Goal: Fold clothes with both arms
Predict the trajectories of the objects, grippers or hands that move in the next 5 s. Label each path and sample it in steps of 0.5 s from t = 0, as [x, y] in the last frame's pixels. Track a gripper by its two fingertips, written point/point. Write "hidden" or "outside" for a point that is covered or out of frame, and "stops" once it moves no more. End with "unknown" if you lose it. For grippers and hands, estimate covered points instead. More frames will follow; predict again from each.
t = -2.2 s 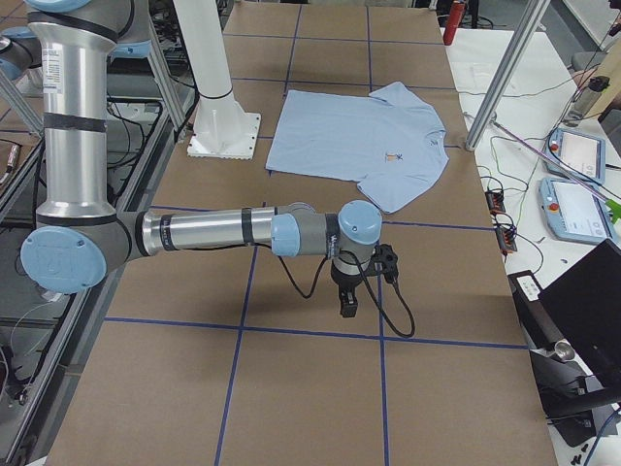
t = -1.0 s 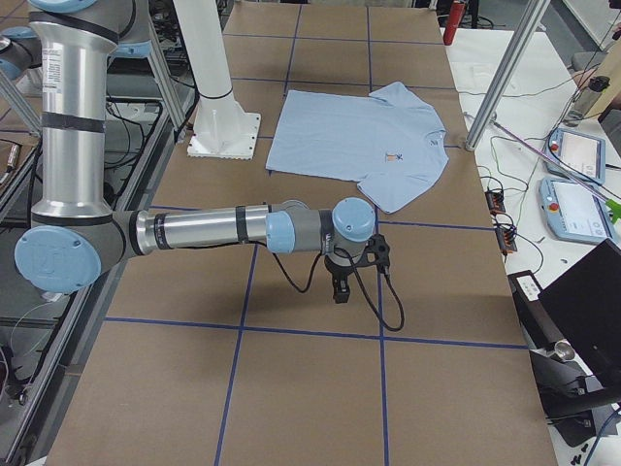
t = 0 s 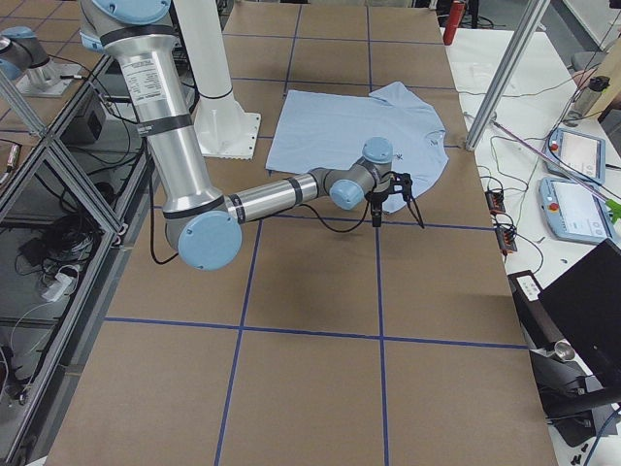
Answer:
robot's left gripper: outside outside outside outside outside outside [362, 11]/[358, 15] [377, 42]/[376, 46] [390, 62]/[390, 67] [396, 75]/[397, 81] [397, 79]/[398, 84]
robot's right gripper: [375, 204]/[376, 226] [388, 201]/[387, 220] [389, 207]/[389, 214] [393, 188]/[393, 188] [395, 159]/[395, 159] [394, 148]/[394, 148] [384, 122]/[382, 138] [357, 120]/[355, 142] [339, 130]/[336, 153] stops

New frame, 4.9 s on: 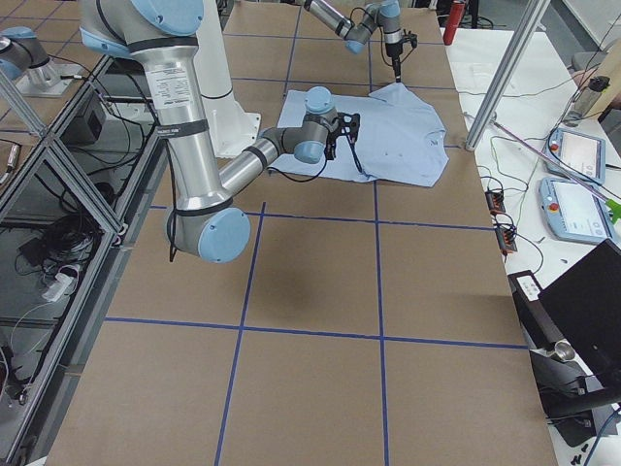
robot's left gripper: [398, 79]/[398, 84] [396, 82]/[397, 86] [396, 84]/[396, 87] [398, 86]/[398, 86] [394, 100]/[394, 100] [398, 108]/[398, 108] [395, 108]/[397, 111] [364, 97]/[366, 98] [347, 85]/[349, 85] stops
robot's right gripper: [337, 134]/[334, 156] [337, 134]/[333, 157] [337, 135]/[333, 157] [337, 135]/[334, 158] [338, 135]/[334, 158] [338, 136]/[334, 159] [338, 136]/[334, 159] [325, 135]/[318, 156] [287, 147]/[276, 164] [270, 155]/[259, 169] [269, 161]/[262, 169]

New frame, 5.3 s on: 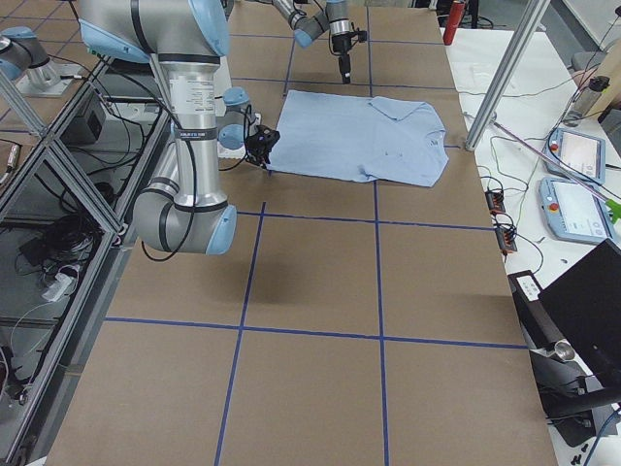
robot's left gripper: [347, 85]/[349, 85] [346, 85]/[348, 85] [342, 86]/[345, 86] [318, 91]/[321, 93] [298, 93]/[300, 98] [286, 96]/[288, 102] [282, 96]/[284, 103] [280, 97]/[282, 103] [280, 98]/[281, 101] [279, 100]/[279, 100] [272, 95]/[272, 95]

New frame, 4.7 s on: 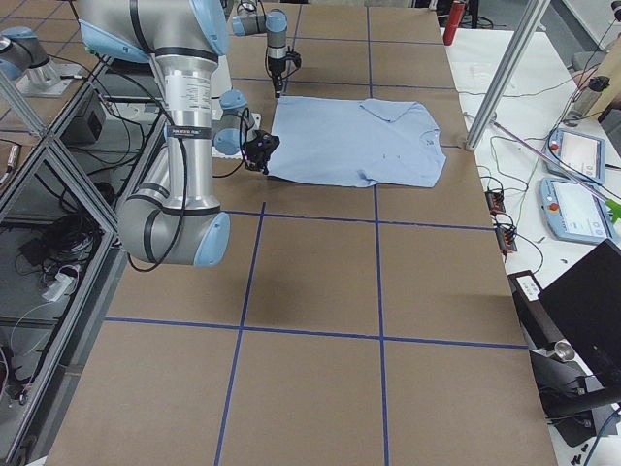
light blue t-shirt: [354, 143] [357, 142] [359, 141] [363, 141] [373, 141] [377, 141] stops
robot's left gripper: [278, 98]/[278, 98] [265, 89]/[265, 89] [270, 84]/[270, 84] [318, 83]/[318, 83] [359, 80]/[359, 80] [381, 85]/[381, 85] [388, 90]/[388, 90] stops
robot's right gripper: [266, 174]/[266, 174] [260, 172]/[260, 172] [274, 160]/[274, 160] [323, 161]/[323, 161] [368, 173]/[368, 173] [396, 173]/[396, 173] [409, 173]/[409, 173] [414, 171]/[413, 171] [416, 169]/[415, 169] [418, 165]/[415, 169] [407, 164]/[403, 171]

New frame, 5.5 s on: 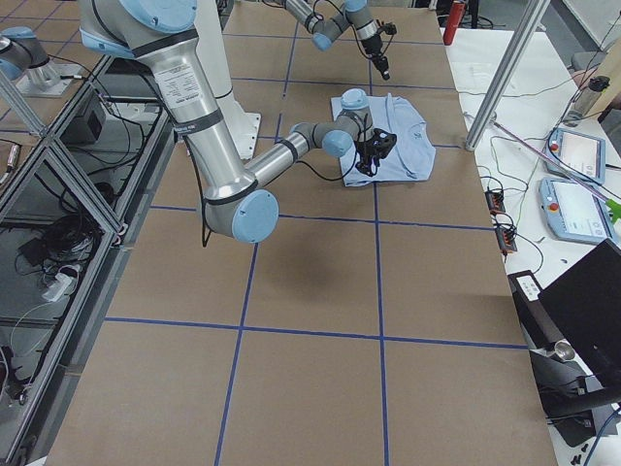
light blue t-shirt: [382, 141] [382, 141] [382, 141] [382, 141] [383, 141] [366, 147] [341, 155] [304, 163] [297, 164] stops
robot's left gripper: [387, 80]/[388, 81] [386, 77]/[388, 78] [386, 78]/[387, 78] [386, 78]/[388, 79] [386, 78]/[388, 79] [387, 79]/[389, 79] [378, 83]/[379, 83] [355, 84]/[357, 84] [331, 95]/[334, 96] [310, 106]/[314, 108] [303, 110]/[307, 112]
robot's right gripper: [377, 167]/[370, 176] [360, 172]/[352, 182] [355, 175]/[347, 186] [351, 177]/[343, 187] [348, 180]/[345, 184] [337, 177]/[337, 177] [271, 165]/[270, 166] [220, 161]/[218, 164] [244, 159]/[233, 173] [284, 156]/[268, 173] [298, 156]/[283, 172]

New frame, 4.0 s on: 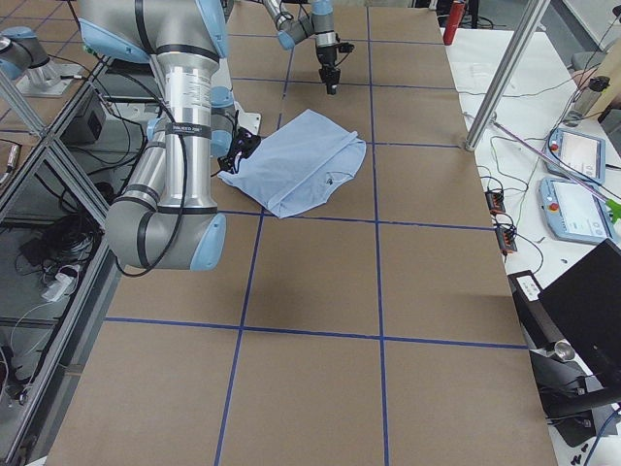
light blue t-shirt: [297, 164] [297, 164] [297, 164] [297, 164] [297, 164] [298, 164] [302, 162] [315, 155] [335, 151] [346, 150] [349, 150]
robot's left gripper: [330, 96]/[333, 97] [309, 107]/[313, 109] [303, 110]/[307, 112] [303, 111]/[307, 114] [303, 112]/[307, 115] [307, 113]/[308, 114] [317, 109]/[317, 109] [347, 103]/[347, 103] [387, 108]/[387, 108] [406, 118]/[406, 118] [400, 109]/[404, 111]
robot's right gripper: [246, 159]/[234, 173] [285, 156]/[269, 173] [298, 156]/[283, 172] [299, 156]/[284, 172] [299, 156]/[284, 172] [299, 156]/[284, 172] [299, 156]/[284, 172] [299, 155]/[284, 171] [301, 155]/[286, 171] [303, 153]/[288, 169] [308, 143]/[294, 160]

